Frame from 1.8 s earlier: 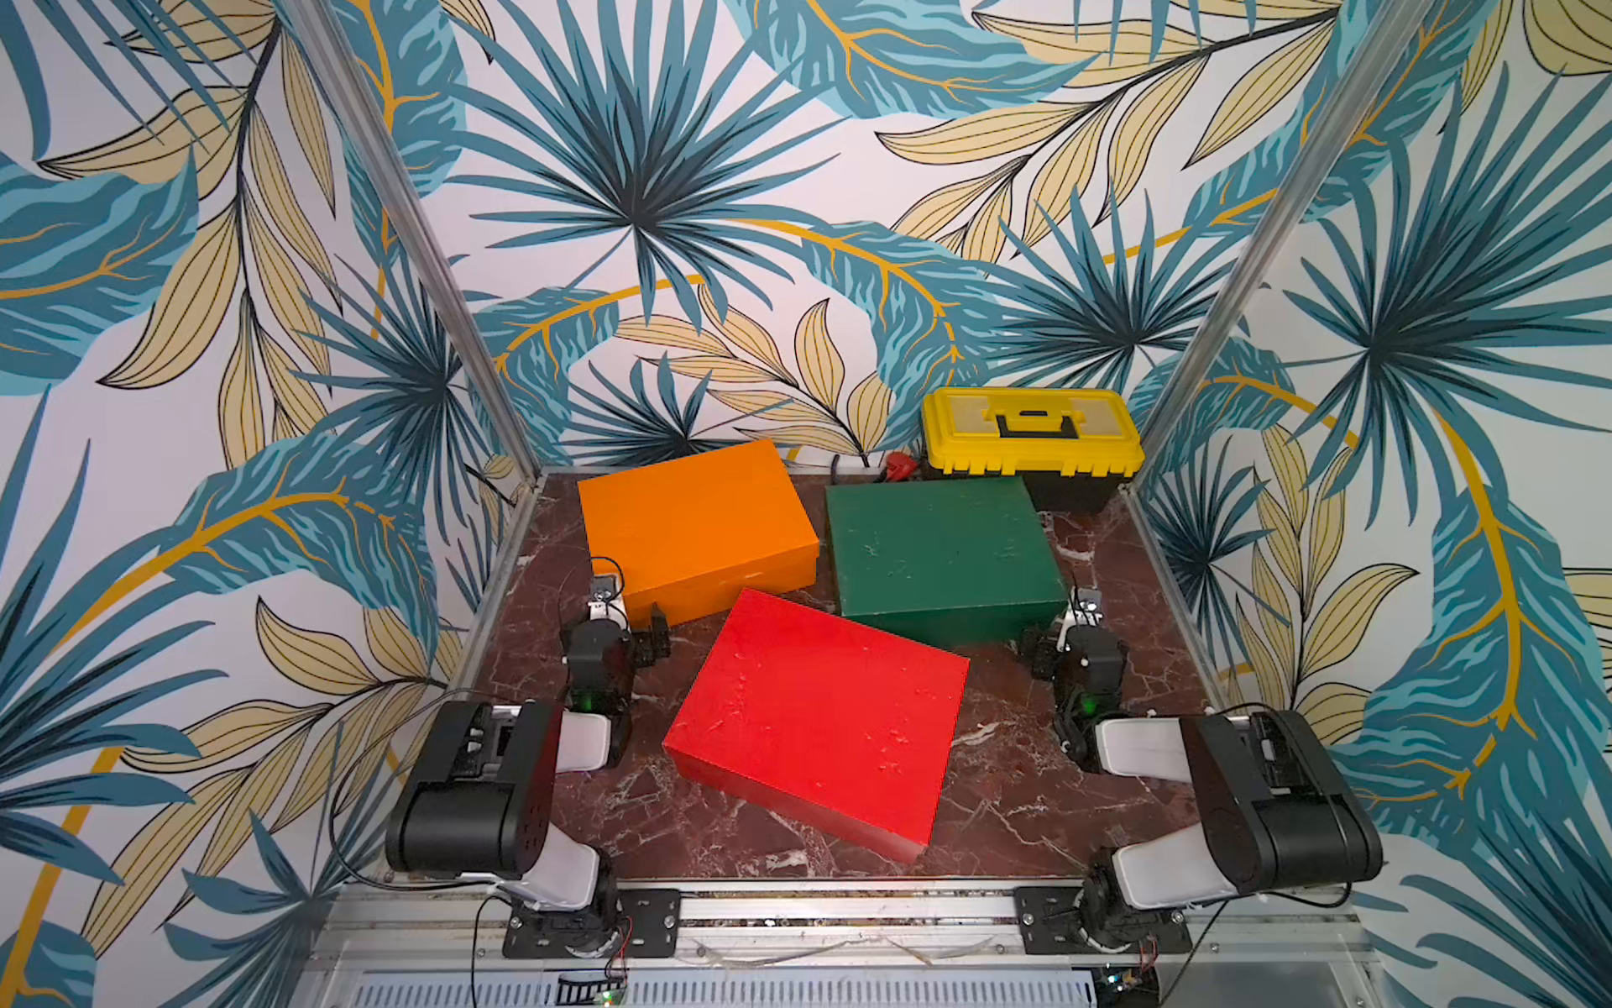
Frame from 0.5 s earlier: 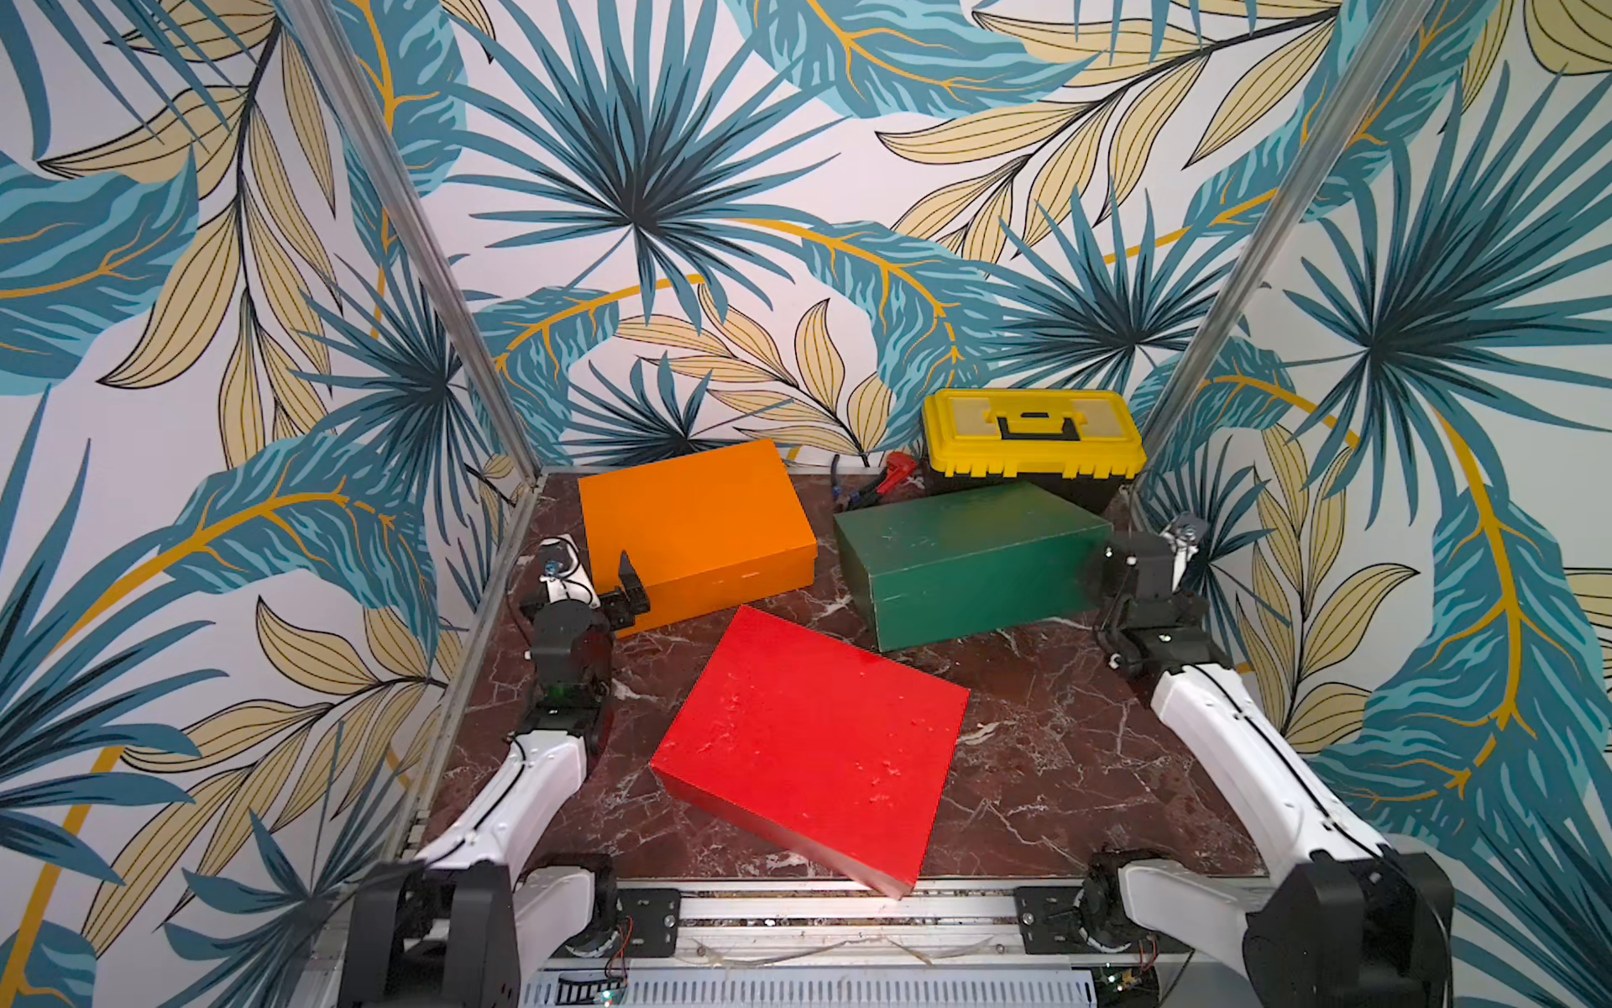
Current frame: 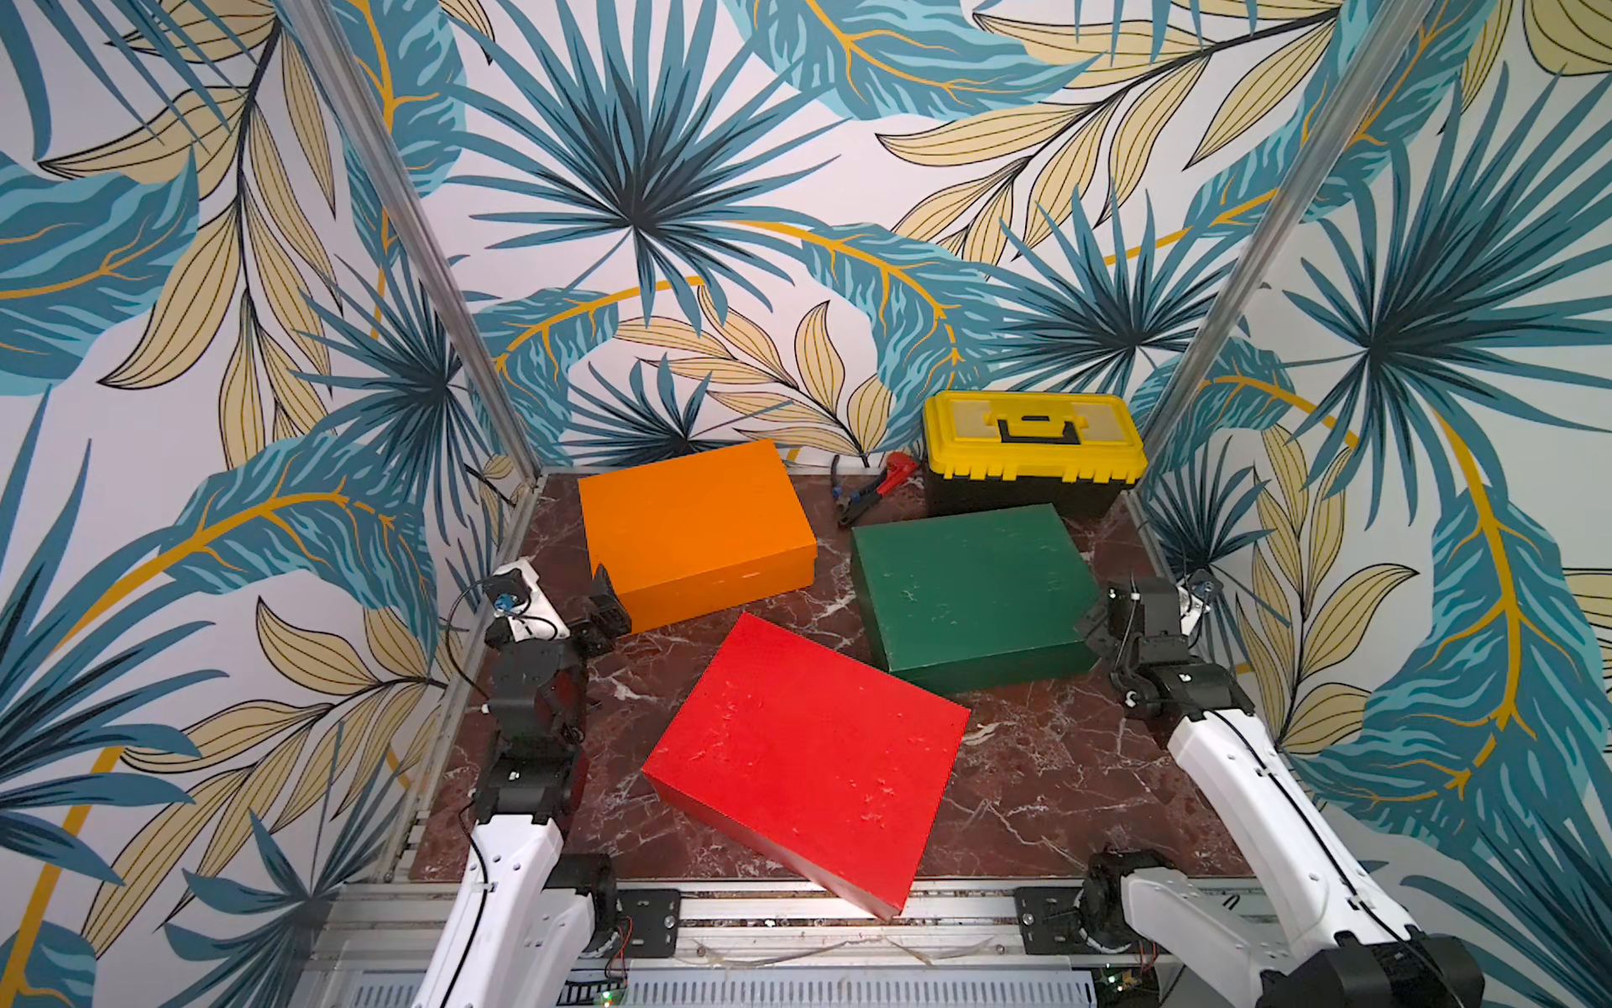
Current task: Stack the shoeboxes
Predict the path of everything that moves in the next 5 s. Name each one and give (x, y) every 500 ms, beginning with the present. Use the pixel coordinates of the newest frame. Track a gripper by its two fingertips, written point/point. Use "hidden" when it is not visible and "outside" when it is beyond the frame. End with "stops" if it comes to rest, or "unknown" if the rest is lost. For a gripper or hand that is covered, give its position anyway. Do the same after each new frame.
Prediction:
robot's left gripper: (526, 594)/(598, 569) (538, 636)/(597, 596) (583, 653)/(634, 612) (604, 647)/(652, 608) (600, 658)/(650, 619) (603, 667)/(654, 628) (609, 667)/(659, 628) (630, 667)/(680, 633) (667, 685)/(721, 661) (672, 691)/(727, 668) (679, 688)/(731, 666)
robot's right gripper: (1111, 611)/(1172, 660) (1098, 604)/(1158, 649) (1054, 601)/(1103, 644) (1043, 604)/(1085, 648) (1093, 573)/(1134, 619) (1066, 563)/(1097, 608) (1076, 587)/(1104, 637) (1026, 616)/(1068, 657) (933, 703)/(980, 736) (922, 722)/(963, 757) (884, 720)/(922, 750)

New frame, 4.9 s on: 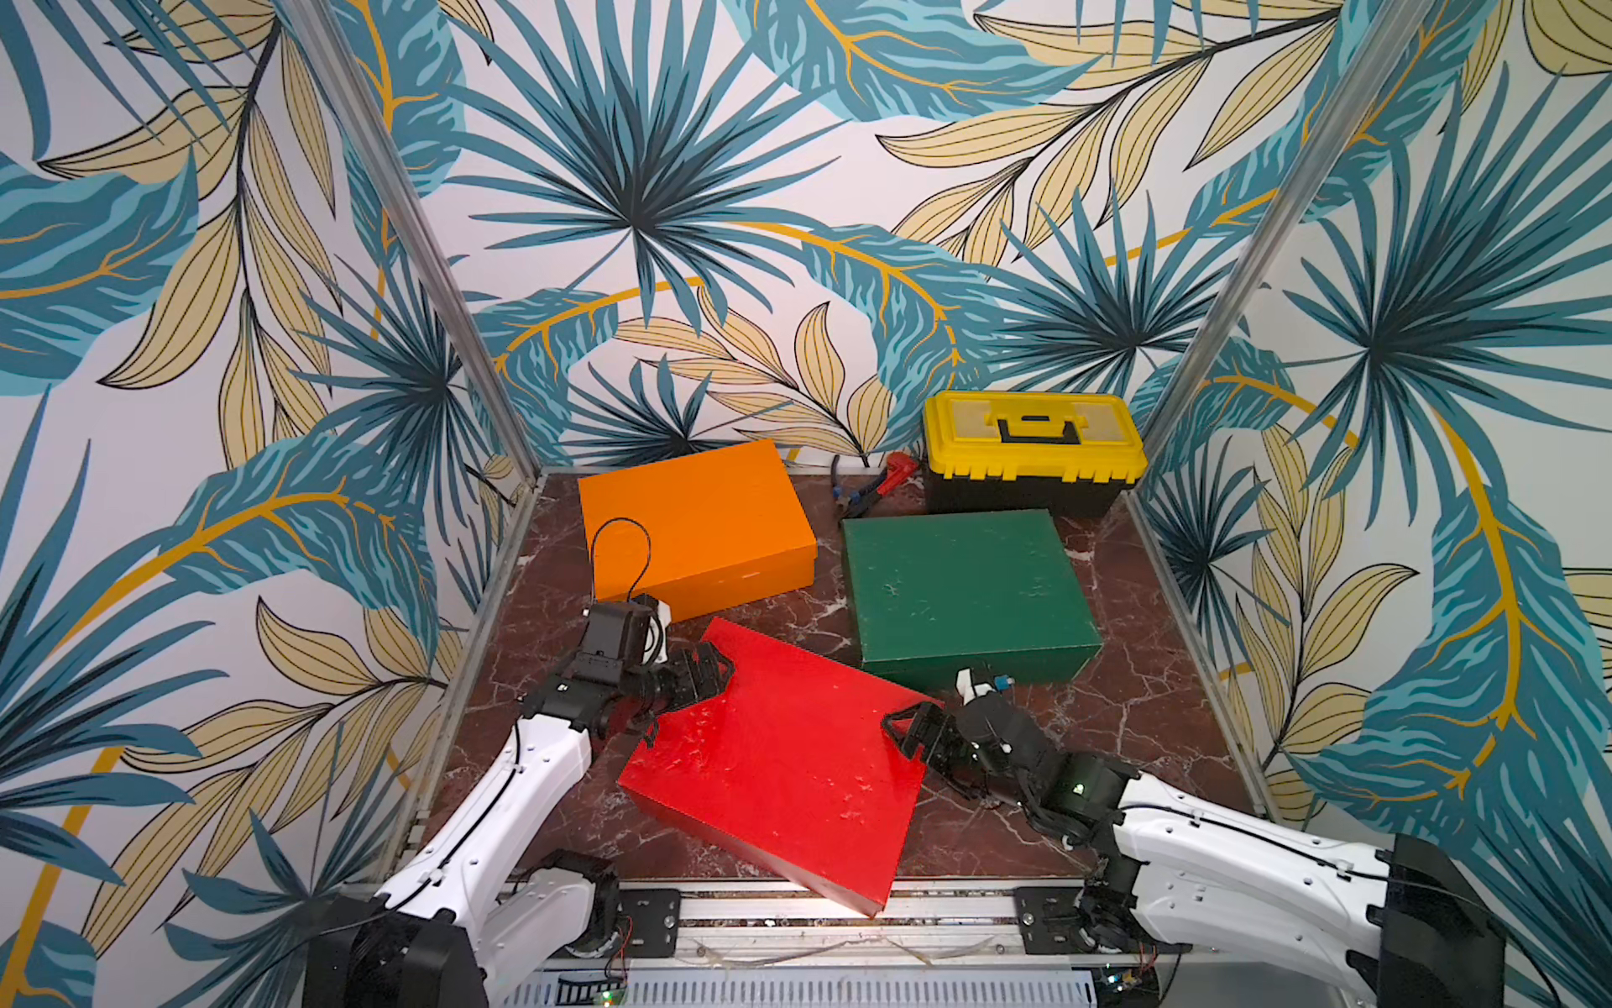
red shoebox: (781, 764) (774, 752) (767, 741) (762, 737) (758, 733) (757, 731) (751, 731) stops
robot's left gripper: (679, 689)/(732, 667) (659, 682)/(713, 659) (653, 689)/(708, 661) (653, 695)/(706, 666) (652, 693)/(694, 668) (644, 701)/(685, 671) (643, 705)/(692, 667) (642, 705)/(687, 673) (634, 712)/(678, 680) (624, 734)/(671, 699) (618, 722)/(667, 688)
robot's right gripper: (887, 722)/(924, 752) (859, 692)/(900, 719) (849, 700)/(898, 726) (844, 709)/(887, 735) (841, 705)/(882, 727) (835, 701)/(879, 722) (833, 700)/(877, 722) (829, 702)/(873, 722) stops

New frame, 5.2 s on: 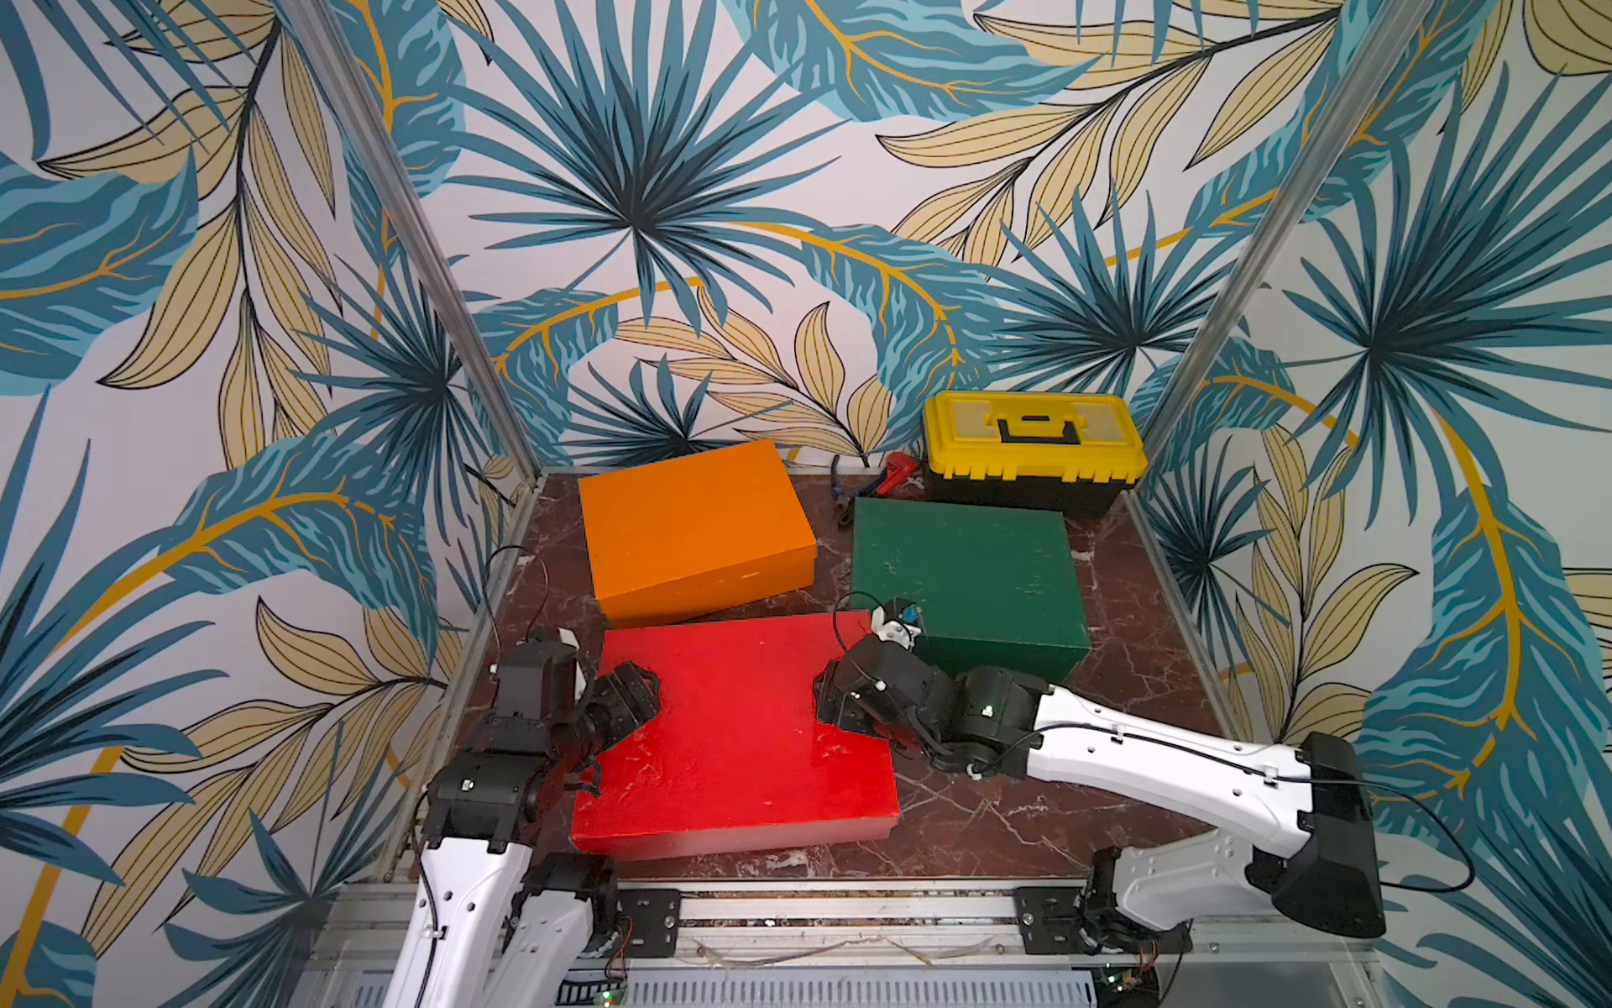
red shoebox: (738, 733) (740, 731) (742, 729) (748, 722) (755, 735) (763, 755) (773, 764) (776, 766) (768, 764) (771, 726) (774, 729)
robot's left gripper: (612, 716)/(661, 681) (615, 727)/(664, 691) (627, 710)/(674, 676) (642, 682)/(692, 652) (636, 713)/(692, 677) (644, 737)/(700, 700) (655, 743)/(710, 710) (657, 749)/(713, 717) (653, 756)/(709, 723) (659, 708)/(714, 676) (660, 697)/(714, 663)
robot's right gripper: (813, 686)/(868, 699) (808, 695)/(862, 707) (809, 686)/(863, 698) (821, 672)/(873, 686) (819, 684)/(873, 694) (831, 708)/(889, 713) (837, 722)/(901, 727) (841, 728)/(905, 731) (833, 722)/(895, 729) (830, 674)/(891, 688) (841, 673)/(904, 684)

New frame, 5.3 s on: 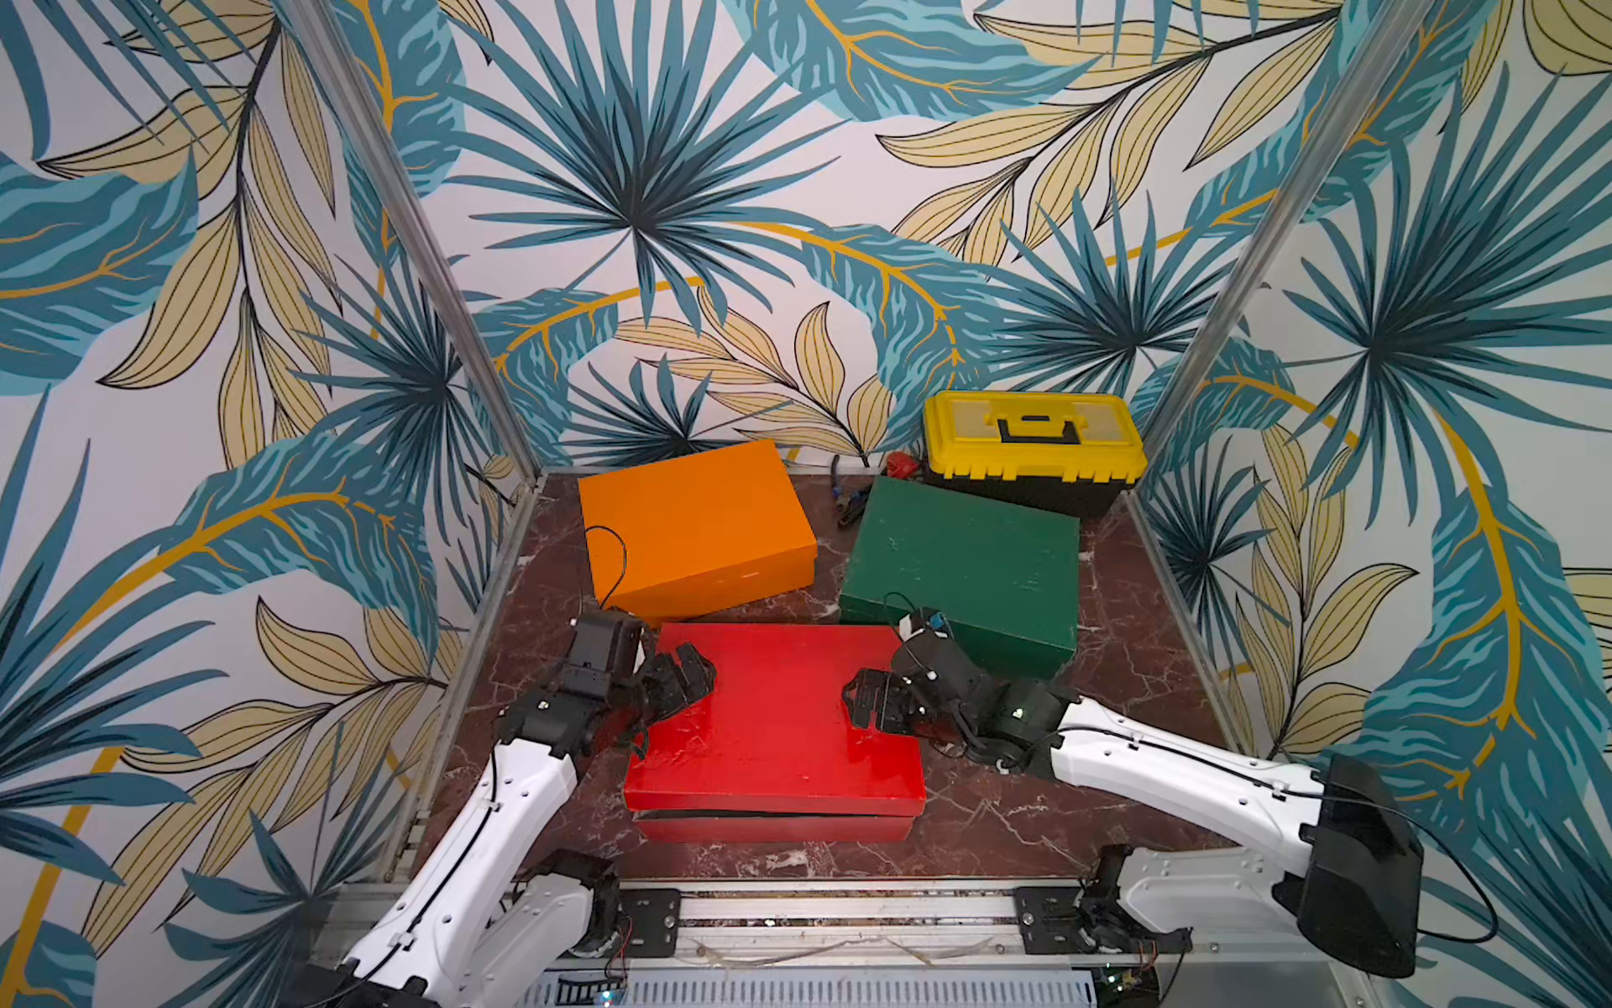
red shoebox: (776, 731) (789, 729) (791, 731) (794, 736) (798, 745) stops
robot's left gripper: (659, 705)/(714, 670) (671, 713)/(724, 678) (662, 706)/(715, 673) (668, 716)/(706, 693) (670, 729)/(707, 707) (671, 747)/(707, 726) (674, 751)/(714, 727) (669, 685)/(729, 655) (709, 613)/(770, 595) (731, 615)/(790, 601) (740, 604)/(798, 590)
robot's right gripper: (846, 692)/(905, 703) (859, 681)/(917, 694) (877, 683)/(937, 693) (879, 702)/(926, 709) (890, 708)/(931, 712) (897, 729)/(936, 731) (886, 725)/(938, 728) (941, 729)/(976, 729) (884, 814)/(913, 796) (837, 845)/(866, 821) (806, 785)/(846, 766)

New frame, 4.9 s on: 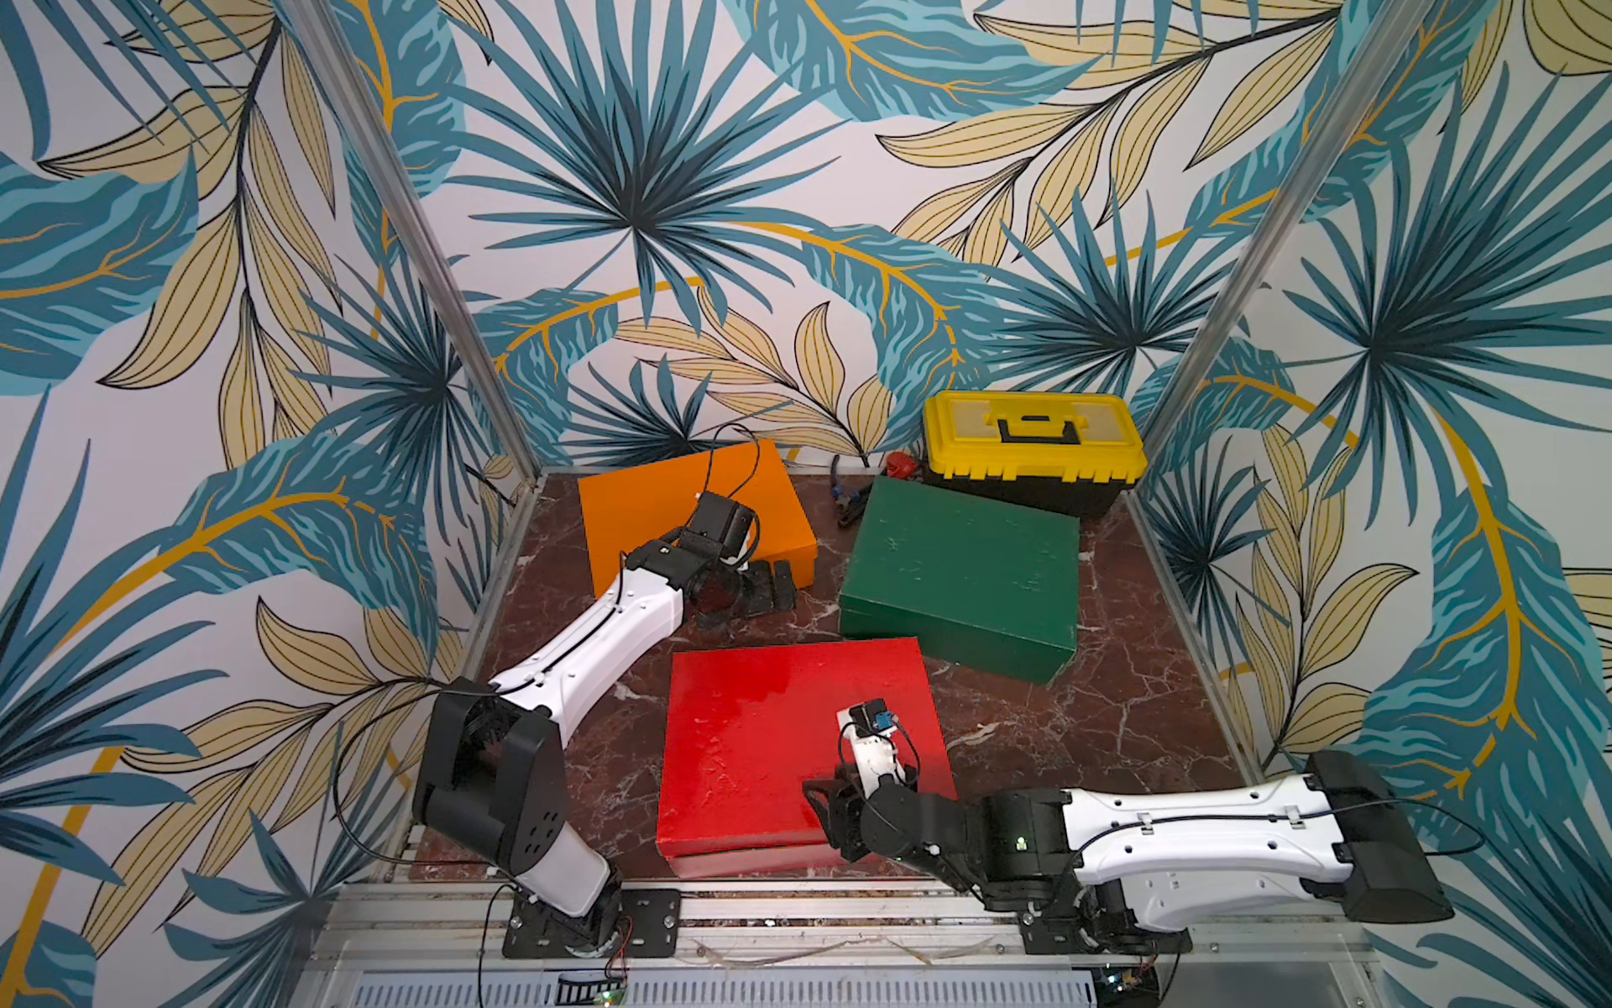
red shoebox: (801, 756) (790, 753) (780, 750) (771, 743) (766, 731) (764, 733) (764, 732) (762, 723) (756, 725) stops
robot's left gripper: (736, 610)/(796, 595) (744, 604)/(802, 590) (745, 604)/(803, 591) (749, 606)/(806, 593) (751, 605)/(808, 594) (762, 616)/(816, 607) (769, 622)/(824, 613) (759, 611)/(814, 603) (748, 610)/(804, 601) (724, 622)/(784, 610) (632, 640)/(695, 601)
robot's right gripper: (807, 787)/(838, 773) (902, 779)/(962, 749) (906, 824)/(961, 789) (850, 762)/(906, 746) (898, 782)/(948, 755) (885, 853)/(933, 819) (878, 813)/(930, 794) (866, 774)/(915, 768) (879, 754)/(924, 752) (899, 737)/(946, 726) (799, 750)/(843, 731)

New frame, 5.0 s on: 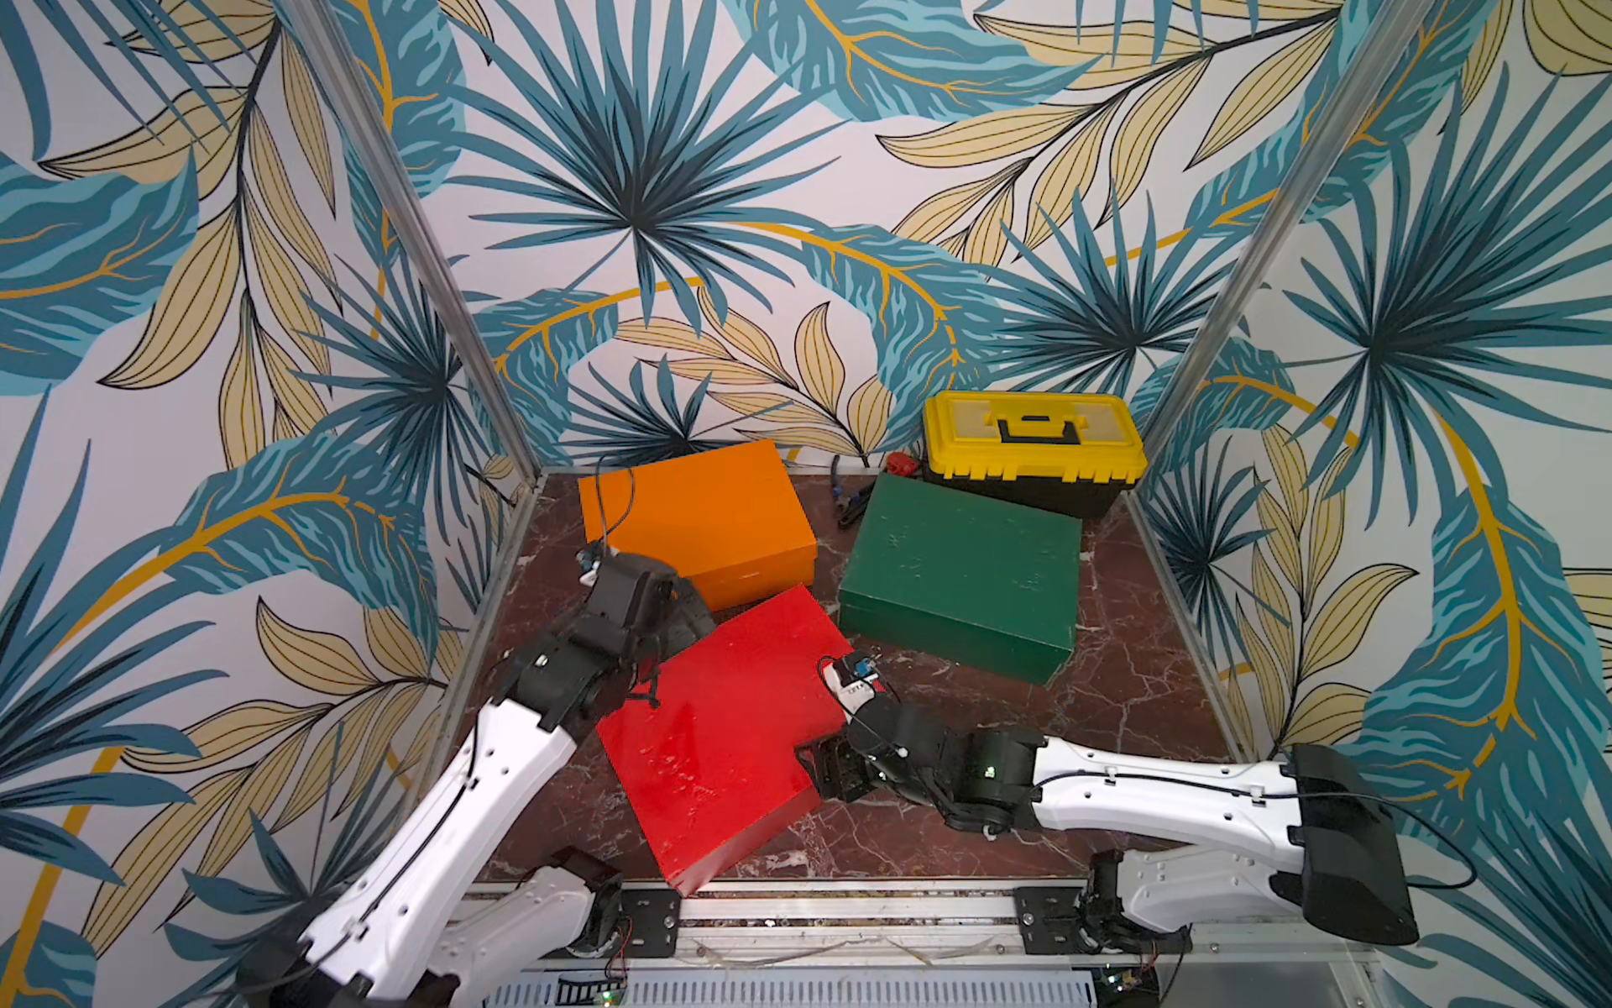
red shoebox: (748, 731) (748, 725) (764, 710) (787, 691) stops
green shoebox: (960, 577) (960, 577) (965, 575) (978, 572) (985, 572) (986, 572) (997, 573) (1012, 575) stops
robot's left gripper: (632, 640)/(695, 601) (579, 762)/(639, 705) (629, 745)/(678, 689) (652, 712)/(699, 662) (652, 705)/(700, 657) (653, 702)/(702, 656) (657, 686)/(709, 644) (666, 679)/(719, 642) (664, 694)/(715, 658) (671, 705)/(715, 670) (677, 686)/(718, 654)
robot's right gripper: (799, 750)/(843, 731) (789, 741)/(837, 721) (821, 696)/(883, 679) (891, 617)/(948, 626) (862, 631)/(909, 646) (869, 634)/(912, 656) (860, 660)/(906, 676) (879, 657)/(927, 675) (870, 645)/(913, 662) stops

